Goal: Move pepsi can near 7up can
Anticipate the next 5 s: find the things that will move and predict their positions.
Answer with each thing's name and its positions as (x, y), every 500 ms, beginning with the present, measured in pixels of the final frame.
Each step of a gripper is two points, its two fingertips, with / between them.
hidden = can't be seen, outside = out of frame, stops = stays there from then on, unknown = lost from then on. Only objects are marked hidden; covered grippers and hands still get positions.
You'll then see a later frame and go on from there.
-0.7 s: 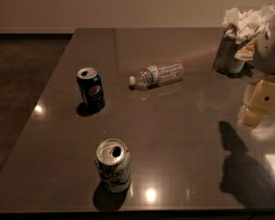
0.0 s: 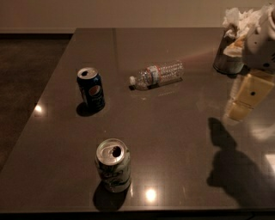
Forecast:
blue pepsi can: (91, 90) (91, 90) (91, 90) (91, 90) (91, 90) (91, 90) (91, 90) (91, 90) (100, 89) (114, 90) (127, 101)
robot gripper: (229, 122)/(224, 52) (192, 113)/(191, 49) (161, 109)/(164, 49) (133, 108)/(140, 52) (107, 107)/(115, 54) (94, 107)/(102, 58) (85, 102)/(91, 64) (81, 96)/(84, 71) (90, 92)/(92, 71) (105, 94)/(105, 71) (121, 106)/(115, 82)

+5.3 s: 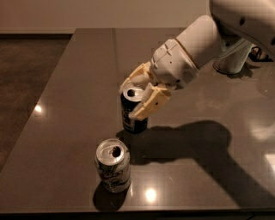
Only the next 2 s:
blue pepsi can: (135, 109) (133, 122) (133, 130) (132, 134) (129, 133)
robot gripper: (131, 116)/(121, 91) (132, 131)/(118, 105) (134, 140)/(116, 114) (133, 144)/(115, 118) (131, 144)/(112, 117)

